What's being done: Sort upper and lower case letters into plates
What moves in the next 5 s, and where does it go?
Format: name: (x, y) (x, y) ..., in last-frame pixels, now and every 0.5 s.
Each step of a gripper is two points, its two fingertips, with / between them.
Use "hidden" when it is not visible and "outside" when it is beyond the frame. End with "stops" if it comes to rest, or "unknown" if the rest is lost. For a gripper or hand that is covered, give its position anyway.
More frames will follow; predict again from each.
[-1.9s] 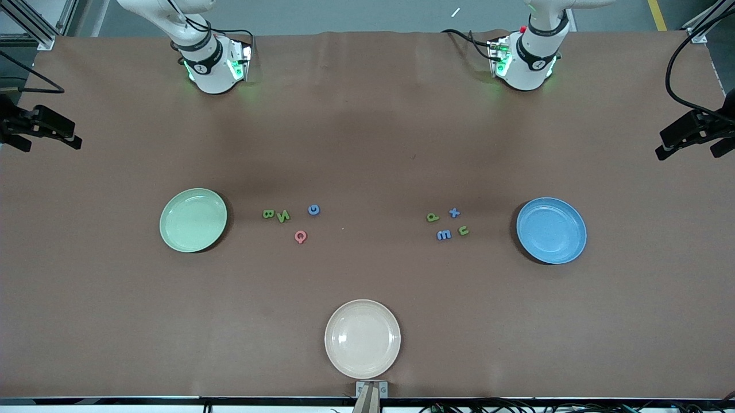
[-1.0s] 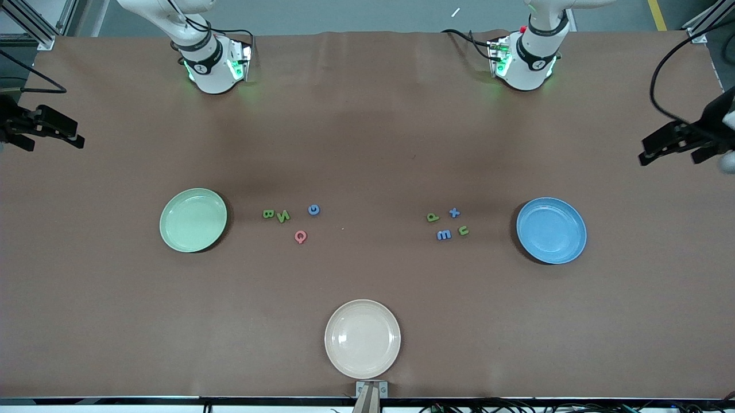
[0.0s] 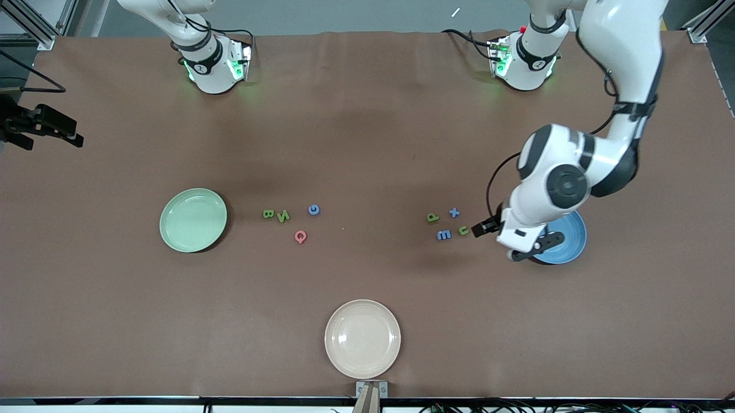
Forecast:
green letter u: (464, 231) hidden hidden hidden hidden hidden hidden hidden hidden (555, 216) (555, 216)
robot's left gripper: (479, 232)/(509, 219) (460, 240)/(486, 226) (458, 238)/(479, 227) (455, 234)/(471, 226) (456, 234)/(468, 228) (461, 235)/(468, 231) (507, 216)/(516, 214) (552, 209)/(561, 209) (549, 216)/(558, 216) (545, 218)/(566, 219) (493, 214)/(524, 213)
robot's right gripper: (35, 146)/(81, 143) (34, 147)/(80, 144) (50, 169)/(93, 167) (75, 191)/(114, 190) (138, 208)/(173, 215) (187, 219)/(219, 223) (221, 225)/(251, 228) (242, 228)/(271, 232) (244, 224)/(272, 228) (255, 218)/(282, 222) (254, 208)/(281, 213)

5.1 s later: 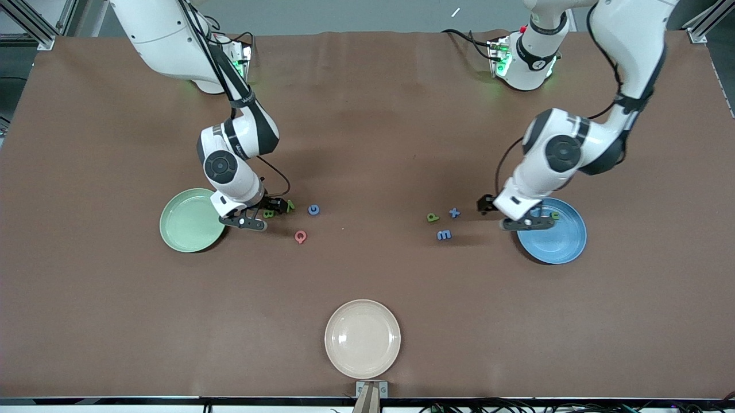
green letter B: (268, 213) (268, 213) (268, 213) (268, 213) (268, 213) hidden hidden hidden hidden (199, 210) hidden
blue letter x: (454, 212) hidden hidden hidden hidden hidden hidden hidden hidden hidden (563, 232)
robot's left gripper: (482, 213)/(513, 212) (446, 211)/(476, 210) (446, 217)/(468, 216) (445, 215)/(462, 215) (449, 216)/(458, 216) (481, 225)/(490, 224) (531, 229)/(540, 229) (563, 233)/(572, 234) (560, 236)/(571, 238) (531, 229)/(563, 232) (461, 227)/(493, 223)
robot's right gripper: (253, 206)/(281, 211) (252, 207)/(279, 211) (255, 210)/(278, 214) (257, 212)/(278, 216) (261, 214)/(275, 216) (259, 215)/(269, 217) (199, 222)/(210, 222) (186, 213)/(196, 212) (189, 210)/(200, 209) (186, 211)/(214, 210) (225, 206)/(253, 211)

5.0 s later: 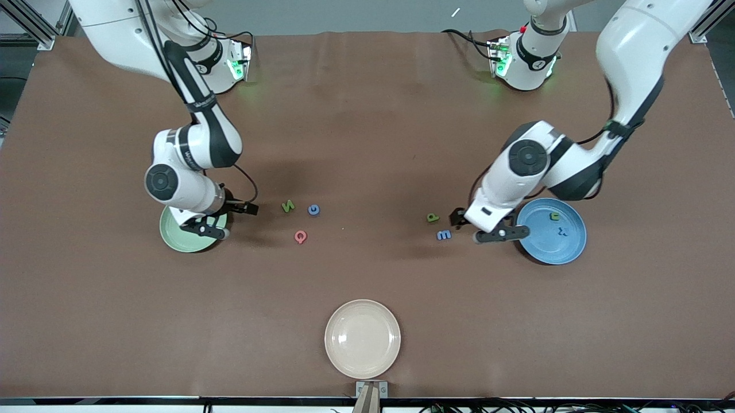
green letter N: (288, 205) (288, 205) (288, 205) (288, 205) (288, 205) (288, 205) (288, 205) hidden hidden hidden (215, 212)
blue letter m: (443, 235) hidden hidden hidden hidden hidden hidden hidden hidden hidden (546, 237)
robot's left gripper: (459, 227)/(491, 223) (434, 237)/(463, 229) (437, 238)/(457, 232) (435, 239)/(454, 233) (434, 236)/(447, 232) (437, 239)/(449, 236) (470, 244)/(483, 240) (522, 226)/(535, 225) (546, 226)/(560, 227) (542, 234)/(555, 236) (539, 235)/(558, 238)
robot's right gripper: (226, 206)/(254, 211) (237, 202)/(264, 211) (240, 203)/(266, 215) (271, 195)/(294, 211) (280, 196)/(300, 212) (285, 198)/(300, 209) (289, 202)/(296, 208) (277, 205)/(284, 211) (232, 212)/(241, 216) (207, 210)/(216, 213) (211, 206)/(220, 210)

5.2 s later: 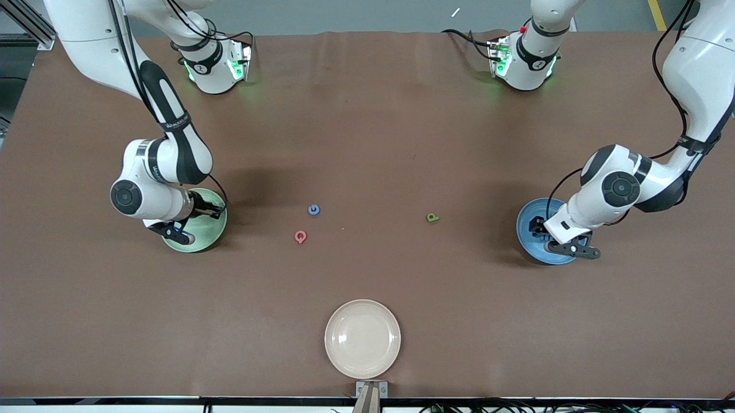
red letter Q: (301, 236) (301, 236) (301, 236) (301, 236) (301, 236) (301, 236) (301, 236) (301, 236) (301, 236) (292, 239) (266, 242)
robot's left gripper: (535, 234)/(561, 239) (497, 222)/(530, 224) (441, 216)/(472, 212) (419, 224)/(448, 218) (423, 226)/(444, 221) (421, 223)/(441, 218) (423, 221)/(436, 218) (433, 224)/(444, 221) (491, 215)/(504, 213) (541, 209)/(553, 209) (538, 217)/(550, 217)
robot's right gripper: (211, 206)/(220, 210) (203, 204)/(225, 214) (211, 207)/(236, 220) (253, 211)/(278, 224) (277, 220)/(304, 229) (286, 227)/(314, 233) (291, 233)/(312, 237) (294, 234)/(311, 237) (296, 235)/(308, 237) (290, 238)/(300, 240) (260, 237)/(272, 240)

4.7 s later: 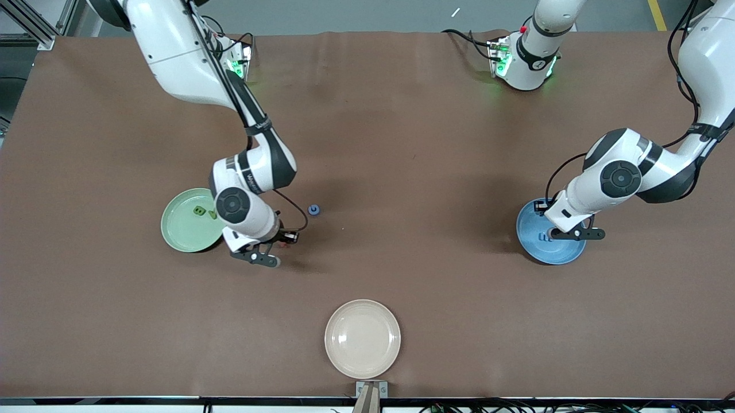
red letter Q: (284, 242) (250, 242) (210, 238) (196, 234) (199, 229) (201, 228) hidden (201, 228) stops
robot's left gripper: (542, 213)/(554, 214) (535, 219)/(546, 220) (532, 220)/(550, 221) (530, 225)/(560, 225) (532, 230)/(563, 230) (516, 224)/(547, 225) (499, 225)/(531, 225) (518, 227)/(552, 226) (581, 200)/(621, 200) (634, 157)/(682, 157) (646, 147)/(696, 148)
robot's right gripper: (279, 238)/(289, 240) (244, 238)/(255, 240) (206, 235)/(217, 235) (189, 232)/(200, 232) (192, 226)/(203, 226) (186, 225)/(208, 225) (207, 217)/(236, 219) (265, 202)/(295, 205) (284, 207)/(313, 208) (302, 207)/(328, 209) (305, 209)/(327, 210)

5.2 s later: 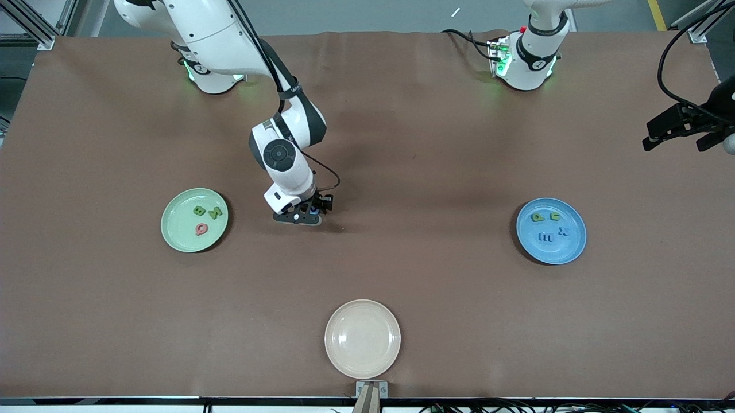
blue letter G: (314, 210) (314, 210) hidden hidden hidden hidden (184, 225) stops
robot's right gripper: (306, 209)/(326, 211) (312, 211)/(323, 212) (293, 211)/(304, 212) (211, 220)/(223, 219) (175, 221)/(186, 218) (177, 222)/(188, 220) (175, 226)/(190, 222) (172, 222)/(201, 220) (129, 216)/(164, 214) (64, 189)/(106, 188) (35, 179)/(79, 178)

